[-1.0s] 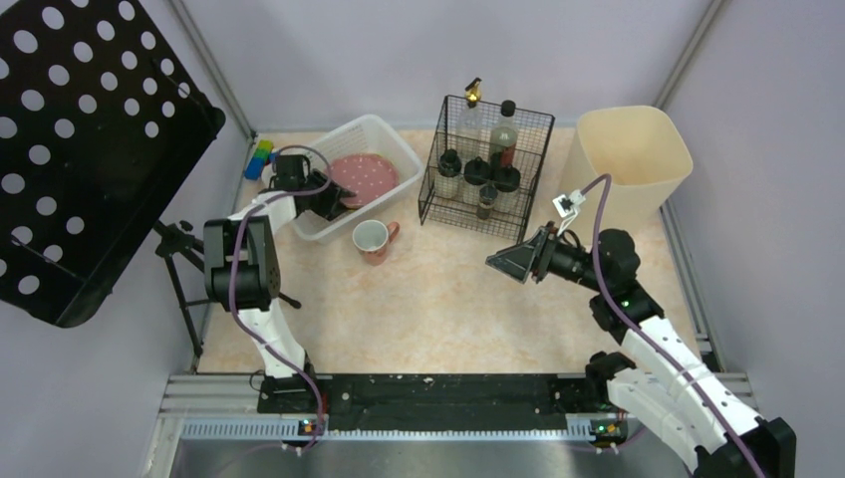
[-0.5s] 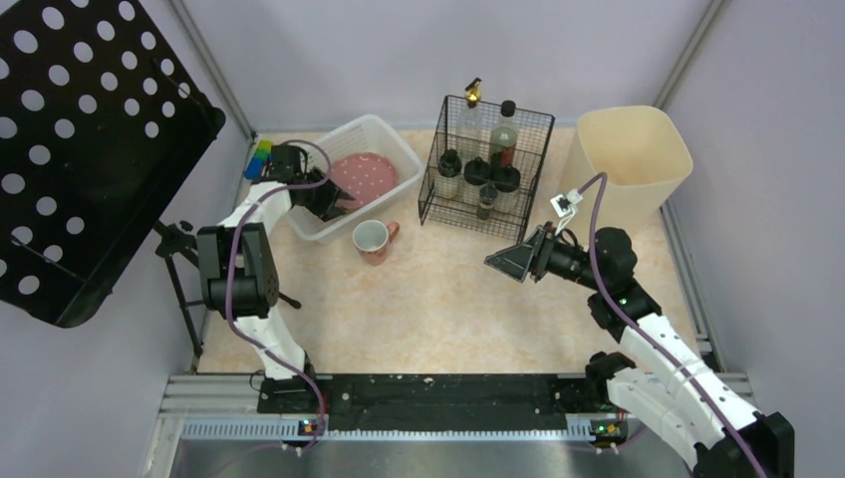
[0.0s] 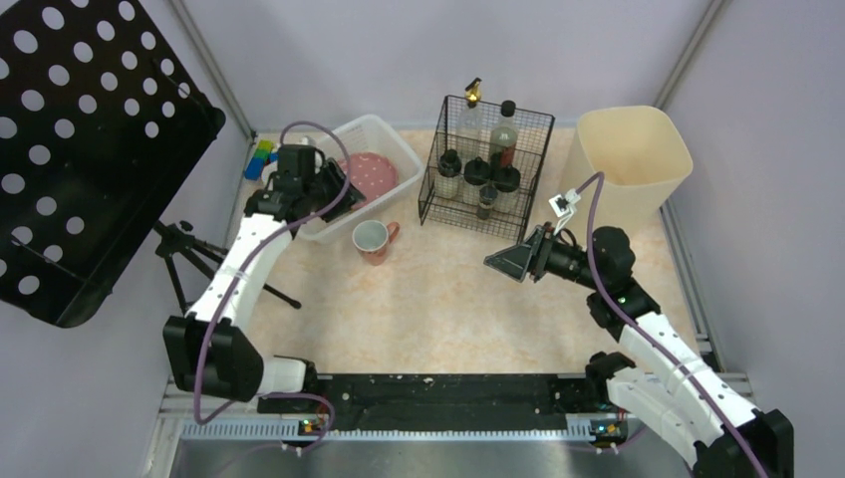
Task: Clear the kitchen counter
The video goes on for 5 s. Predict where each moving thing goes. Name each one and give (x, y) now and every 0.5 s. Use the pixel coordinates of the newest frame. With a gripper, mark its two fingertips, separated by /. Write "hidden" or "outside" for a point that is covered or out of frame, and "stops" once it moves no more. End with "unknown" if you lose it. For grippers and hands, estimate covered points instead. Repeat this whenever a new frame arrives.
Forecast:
pink mug: (374, 242) (374, 242) (374, 242) (374, 242) (376, 239) (364, 201) (340, 175) (322, 183) (319, 195) (316, 207) (323, 210)
robot's left gripper: (350, 207)/(363, 197) (348, 244)/(364, 237) (347, 248)/(362, 241) (355, 252)/(366, 248) (359, 252)/(360, 252) (341, 198)/(343, 197) (317, 188)/(319, 187) (300, 191)/(302, 190) (302, 202)/(304, 202) (297, 215)/(299, 215) (297, 219)/(308, 213)

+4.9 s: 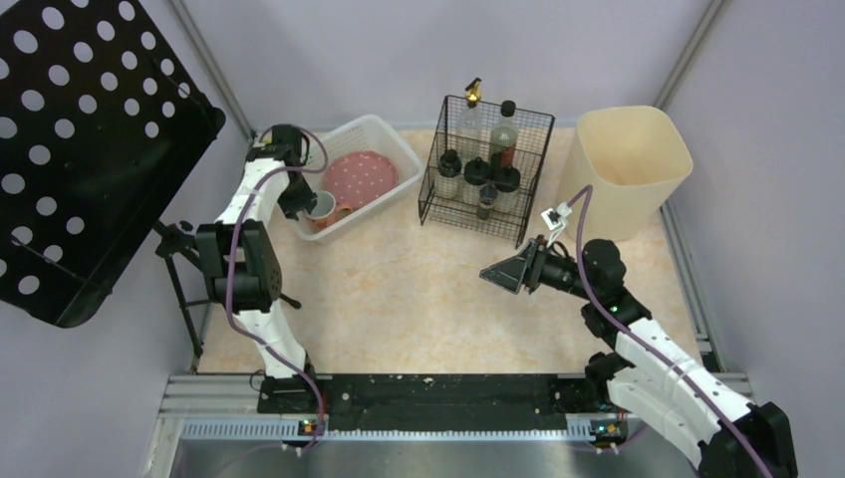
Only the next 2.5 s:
robot's left gripper: (296, 219)/(307, 213) (296, 218)/(311, 210) (318, 212)/(337, 204) (348, 211)/(384, 202) (398, 228)/(430, 234) (394, 213)/(428, 225)
robot's right gripper: (481, 272)/(489, 267) (481, 272)/(489, 267) (478, 268)/(492, 260) (479, 249)/(500, 242) (501, 214)/(534, 211) (521, 194)/(559, 193)

